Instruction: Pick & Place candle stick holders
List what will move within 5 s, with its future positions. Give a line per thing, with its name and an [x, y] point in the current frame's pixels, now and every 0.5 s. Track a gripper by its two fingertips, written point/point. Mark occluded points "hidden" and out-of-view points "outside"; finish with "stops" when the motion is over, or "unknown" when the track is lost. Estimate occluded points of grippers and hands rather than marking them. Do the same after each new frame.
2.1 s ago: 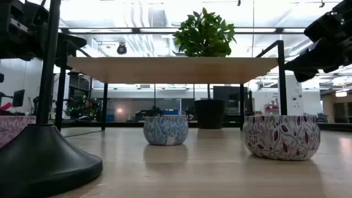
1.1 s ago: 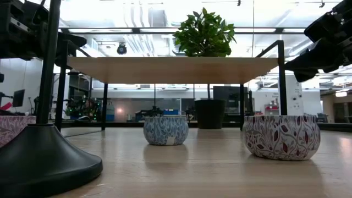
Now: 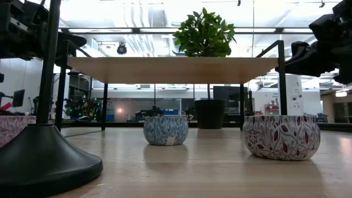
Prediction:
robot's right gripper: [277, 70]/[276, 70] [274, 46]/[273, 47] [281, 0]/[280, 3] outside outside outside outside outside outside outside outside

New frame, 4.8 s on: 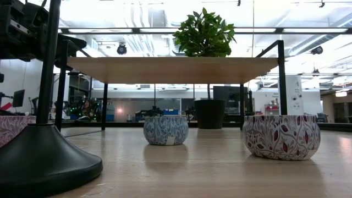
black candlestick holder: hidden hidden hidden hidden [207, 3] [192, 6] [185, 17] [193, 23] [202, 23] [211, 27] [220, 30]
robot's right gripper: outside outside outside outside outside outside outside outside outside outside outside/[251, 3]

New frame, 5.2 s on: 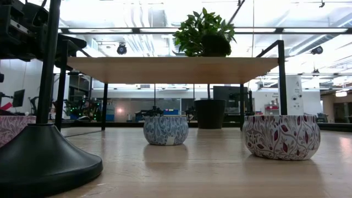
black candlestick holder: [223, 32] [256, 6] hidden hidden hidden hidden hidden hidden hidden hidden hidden

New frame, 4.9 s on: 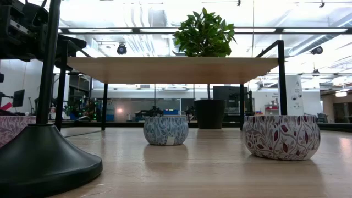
black candlestick holder: hidden hidden hidden [345, 52] [279, 7] [240, 4] [216, 16] [206, 24] [221, 31] [227, 36] [229, 37]
robot's right gripper: outside outside outside outside outside outside outside [202, 5]/[203, 6] [219, 28]/[219, 28] [222, 39]/[223, 39] [225, 42]/[225, 42]

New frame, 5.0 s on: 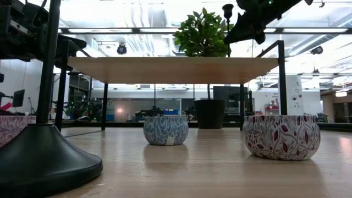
robot's left gripper: [86, 50]/[85, 49] [86, 50]/[85, 49] [86, 50]/[85, 49] [86, 50]/[85, 49] [86, 50]/[85, 49] [86, 50]/[85, 49] [86, 49]/[85, 49] [89, 24]/[89, 23] outside outside outside
robot's right gripper: [225, 42]/[225, 42] [224, 43]/[226, 45] [227, 32]/[230, 37] [241, 18]/[243, 27] outside/[256, 7] outside outside outside outside outside outside

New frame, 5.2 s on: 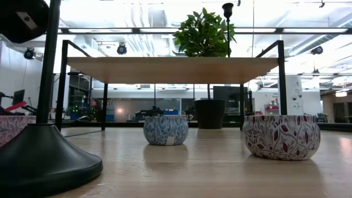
black candlestick holder: [43, 135] [43, 135] [43, 135] [67, 116] [125, 68] [167, 41] [205, 19] [218, 14] [222, 15] [225, 16] [229, 17]
robot's left gripper: outside [38, 28]/outside [77, 24]/outside outside outside outside outside outside outside outside outside

